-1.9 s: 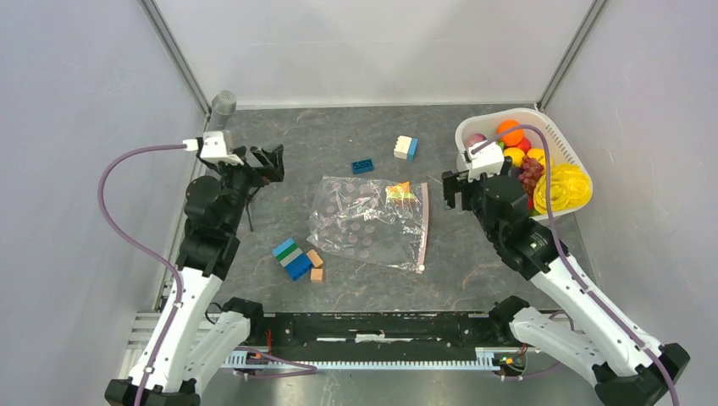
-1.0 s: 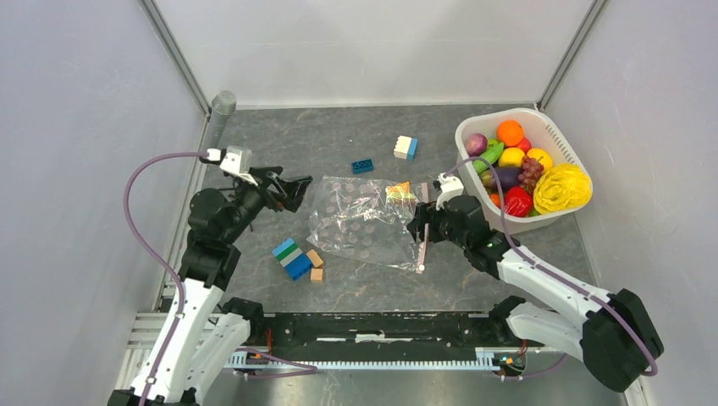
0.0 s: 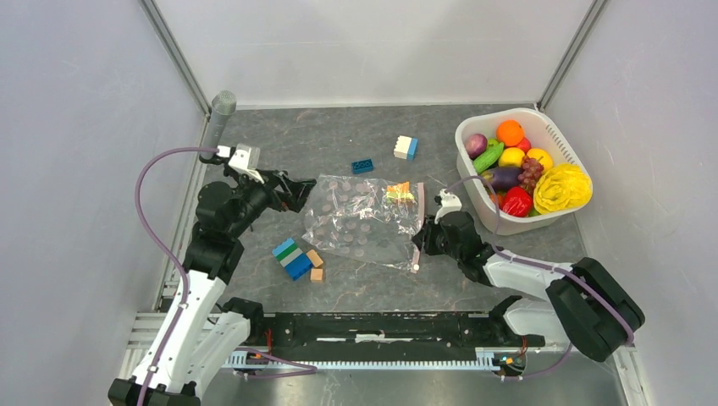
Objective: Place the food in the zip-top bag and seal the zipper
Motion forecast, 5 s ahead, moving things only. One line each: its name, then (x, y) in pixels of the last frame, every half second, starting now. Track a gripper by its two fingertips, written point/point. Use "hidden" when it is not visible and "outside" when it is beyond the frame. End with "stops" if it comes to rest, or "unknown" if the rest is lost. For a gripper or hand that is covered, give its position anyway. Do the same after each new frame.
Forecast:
clear zip-top bag: (366, 221) (368, 213) (360, 209) (356, 209) (351, 213) stops
robot's left gripper: (288, 172)/(314, 179) (292, 174)/(317, 181) (350, 190)/(373, 204) (375, 196)/(401, 210) (373, 198)/(396, 208) (378, 201)/(397, 209) (378, 203)/(399, 213) (384, 207)/(401, 215) (390, 209)/(390, 210) (381, 204)/(381, 204) (382, 208)/(383, 209)
robot's right gripper: (414, 238)/(419, 237) (413, 232)/(413, 232) (401, 230)/(401, 230) (393, 232)/(393, 232) (389, 232)/(389, 232) (389, 231)/(389, 231) (388, 232)/(388, 232) (388, 232)/(388, 232) (389, 234)/(391, 232) (403, 215)/(420, 208) (394, 220)/(400, 218)

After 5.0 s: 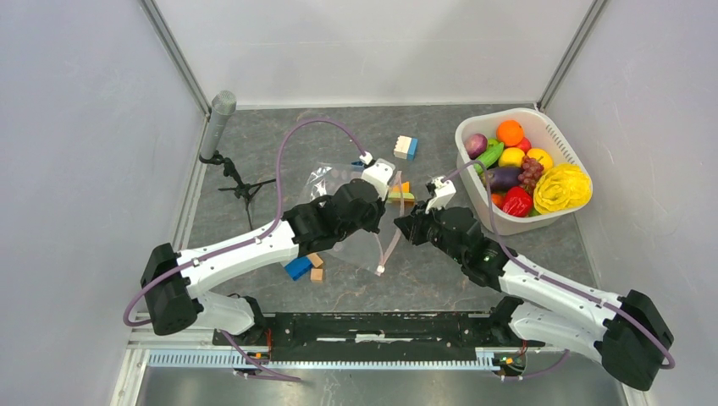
robot's left gripper: (382, 209)/(383, 210) (366, 208)/(389, 220) (367, 217)/(386, 228) (375, 224)/(382, 228) (378, 223)/(378, 223) (363, 214)/(363, 214) (366, 217)/(366, 217) stops
robot's right gripper: (396, 219)/(398, 218) (395, 215)/(395, 215) (398, 209)/(398, 209) (401, 213)/(401, 213) (400, 218)/(400, 218) (413, 215)/(413, 215) (402, 217)/(407, 216) (409, 202)/(428, 195) (502, 161)/(529, 167) (544, 182)/(568, 192) (538, 178)/(561, 188)

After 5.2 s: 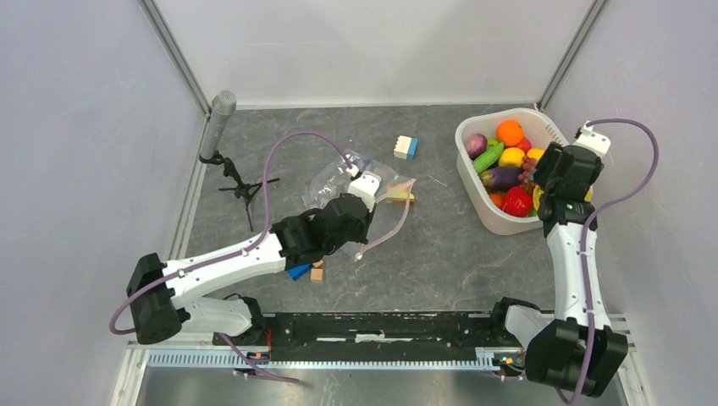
yellow toy cabbage: (562, 188) (562, 188) (562, 188) (569, 187) (575, 169) (531, 148) (472, 168) (445, 186) (419, 204) (401, 211) (392, 212)
robot's right gripper: (545, 169)/(570, 181) (543, 181)/(562, 189) (549, 184)/(561, 190) (555, 185)/(555, 185) (579, 170)/(579, 170) (523, 141)/(523, 141) (471, 175)/(471, 175) (423, 207)/(423, 207) (422, 206)/(422, 206) (406, 208)/(406, 208) (392, 218)/(392, 218)

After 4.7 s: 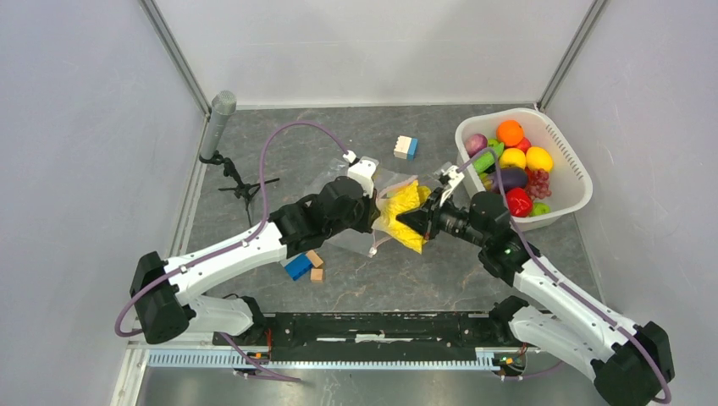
clear zip-top bag: (353, 207) (351, 206) (348, 214) (347, 224) (354, 228) (356, 230) (357, 225) (358, 220) (359, 220) (358, 222) (360, 197)
yellow toy cabbage: (395, 213) (389, 211) (385, 212) (376, 221) (372, 222) (372, 221) (366, 224) (363, 227) (362, 228) (358, 229) (355, 211)
robot's left gripper: (379, 213)/(379, 213) (384, 210)/(384, 210) (388, 221)/(388, 221) (384, 225)/(384, 225) (391, 230)/(391, 230) (395, 232)/(395, 232) (368, 204)/(368, 204) (373, 198)/(373, 198) (371, 190)/(371, 190) (368, 192)/(368, 192) (357, 182)/(357, 182)
robot's right gripper: (398, 215)/(398, 215) (393, 210)/(393, 210) (385, 204)/(385, 204) (371, 220)/(371, 220) (374, 219)/(374, 219) (371, 213)/(372, 212) (367, 204)/(383, 187) (394, 201)/(416, 190) (394, 208)/(415, 202) (403, 204)/(423, 201) (392, 202)/(392, 202)

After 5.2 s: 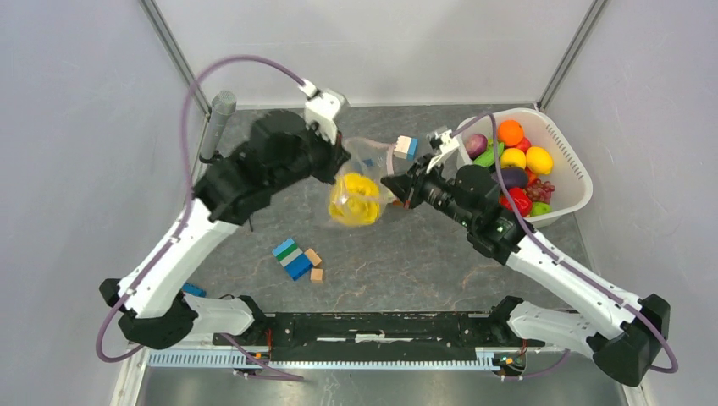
clear zip-top bag: (361, 183) (341, 199) (347, 216) (350, 220) stops
yellow toy cabbage: (355, 200) (331, 210) (340, 227) (343, 232) stops
red toy bell pepper: (517, 202) (517, 202) (517, 202) (517, 202) hidden (515, 203) (511, 203) (506, 200) (501, 195) (475, 189) (425, 199)
robot's left gripper: (349, 155)/(349, 155) (339, 194)/(339, 194) (365, 203)/(365, 203) (364, 206)/(364, 206) stops
robot's right gripper: (383, 178)/(383, 178) (382, 198)/(382, 198) (401, 206)/(415, 202) (419, 194)/(449, 184) (468, 173)/(506, 174) (515, 188)/(548, 199) (502, 194)/(529, 203) (506, 190)/(530, 199) (500, 181)/(525, 187) (477, 173)/(498, 173) (419, 194)/(433, 182)

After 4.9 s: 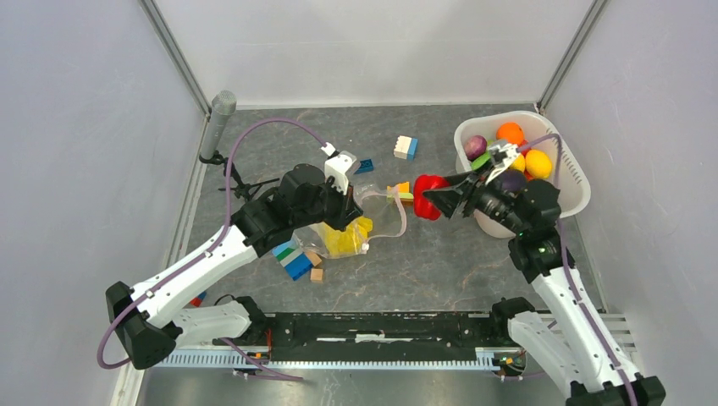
clear zip-top bag: (349, 222) (349, 223) (348, 223) (349, 223) (348, 226) (350, 221) (369, 205) (375, 197) (349, 202) (346, 220) (348, 230)
yellow toy cabbage: (341, 234) (341, 236) (341, 236) (340, 235) (338, 235) (345, 232) (380, 217) (394, 210) (344, 208) (333, 220) (333, 234)
red toy bell pepper: (430, 196) (387, 218) (383, 211) (374, 219) (357, 234) (361, 230) (373, 221) (374, 219) (346, 223) (341, 244) (345, 249)
robot's left gripper: (362, 212)/(362, 212) (365, 214)/(365, 214) (365, 212)/(365, 212) (361, 208)/(361, 208) (360, 207)/(360, 207) (359, 205)/(359, 205) (346, 200)/(346, 200) (331, 199)/(331, 199) (322, 192)/(322, 192) (326, 218)/(334, 223) (343, 197)/(360, 209)
robot's right gripper: (426, 190)/(440, 179) (379, 214)/(395, 200) (372, 212)/(390, 193) (373, 211)/(395, 185) (378, 228)/(399, 208) (385, 227)/(404, 214) (379, 189)/(379, 189) (361, 175)/(361, 175) (363, 176)/(363, 176) (377, 205)/(377, 205) (377, 204)/(377, 204)

